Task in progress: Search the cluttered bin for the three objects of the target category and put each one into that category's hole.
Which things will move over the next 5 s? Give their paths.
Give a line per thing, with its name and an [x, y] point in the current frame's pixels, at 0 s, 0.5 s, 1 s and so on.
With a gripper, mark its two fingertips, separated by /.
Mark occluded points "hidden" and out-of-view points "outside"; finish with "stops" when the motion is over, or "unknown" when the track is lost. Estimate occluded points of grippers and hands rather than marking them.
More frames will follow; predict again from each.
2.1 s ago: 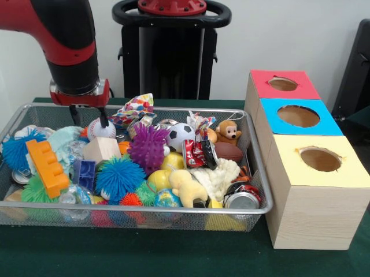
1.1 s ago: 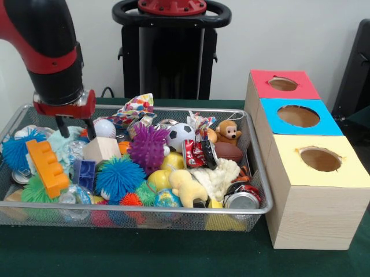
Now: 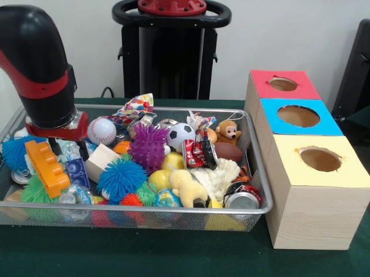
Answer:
gripper: [81, 159]/[61, 158] [81, 156]/[61, 155] [79, 152]/[59, 149] [78, 150]/[58, 148] [81, 154]/[61, 151] [81, 157]/[62, 154] [81, 157]/[62, 154] [82, 161]/[63, 158] [81, 162]/[64, 159] stops

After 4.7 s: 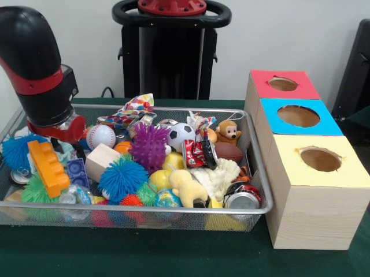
gripper: [80, 163]/[64, 159] [79, 164]/[64, 160] [80, 164]/[65, 160] [80, 164]/[66, 160] [80, 164]/[65, 160] [77, 165]/[67, 162] [76, 164]/[69, 163] [75, 163]/[75, 163] [86, 150]/[86, 150] [89, 147]/[89, 147] [96, 153]/[96, 153]

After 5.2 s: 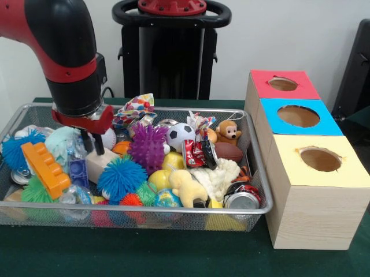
gripper: [96, 152]/[90, 151] [101, 154]/[83, 149] [102, 156]/[84, 151] [102, 152]/[84, 147] [99, 150]/[81, 146] [92, 151]/[75, 146] [91, 147]/[74, 143] [88, 146]/[71, 141] [86, 147]/[69, 143] [81, 148]/[64, 144] [79, 146]/[62, 142]

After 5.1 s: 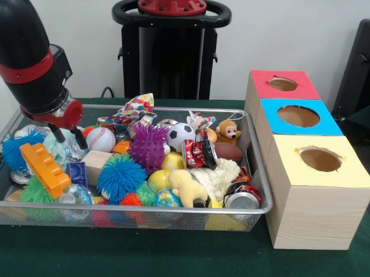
gripper: [79, 146]/[62, 142] [75, 145]/[58, 141] [74, 145]/[58, 141] [77, 148]/[62, 144] [84, 148]/[69, 144] [84, 147]/[69, 143] [77, 146]/[74, 145] [79, 146]/[76, 145] [86, 141]/[85, 140] [98, 140]/[98, 140] [108, 143]/[108, 143]

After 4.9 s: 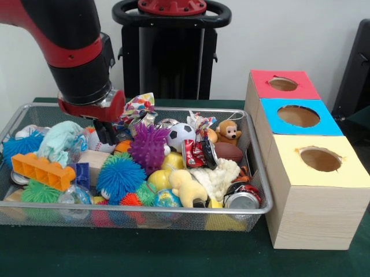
gripper: [107, 143]/[107, 143] [109, 146]/[109, 146] [96, 147]/[96, 147] [102, 146]/[82, 142] [98, 149]/[78, 145] [97, 150]/[77, 146] [90, 147]/[71, 143] [90, 142]/[71, 138] [92, 142]/[72, 138] stops

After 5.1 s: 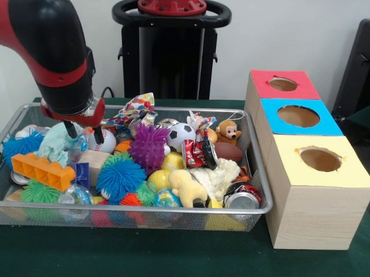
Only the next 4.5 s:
mint green cloth: [58, 143] [59, 143] [58, 142] [58, 142] [56, 143] [55, 143] [54, 144] [53, 145] [51, 145] [49, 146]
gripper: [94, 141]/[75, 137] [98, 141]/[78, 138] [109, 143]/[89, 140] [105, 142]/[85, 139] [89, 135]/[68, 132] [86, 138]/[65, 134] [88, 143]/[67, 139] [90, 149]/[70, 146] [87, 150]/[67, 146] [76, 151]/[72, 150]

